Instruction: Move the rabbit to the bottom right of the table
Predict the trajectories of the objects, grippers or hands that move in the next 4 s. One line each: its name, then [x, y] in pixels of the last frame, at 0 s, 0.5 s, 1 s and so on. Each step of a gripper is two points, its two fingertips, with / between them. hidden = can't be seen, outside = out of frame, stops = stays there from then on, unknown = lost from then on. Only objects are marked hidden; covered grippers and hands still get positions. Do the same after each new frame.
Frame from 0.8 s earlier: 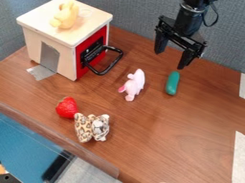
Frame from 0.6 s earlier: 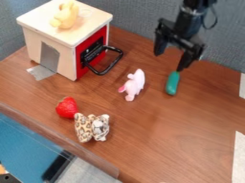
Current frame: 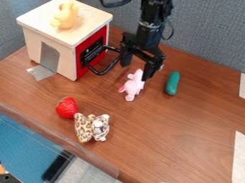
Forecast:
pink plush rabbit: [134, 84] [134, 84] [133, 86] [142, 97] [155, 117] [159, 141] [162, 151] [162, 154] [162, 154]
black robot gripper: [124, 66]/[144, 80] [123, 78]/[140, 91] [124, 86]/[136, 97] [136, 96]/[146, 108] [148, 114]/[158, 129] [150, 137]/[161, 157] [148, 133]/[167, 158] [143, 121]/[169, 145] [141, 118]/[168, 142]

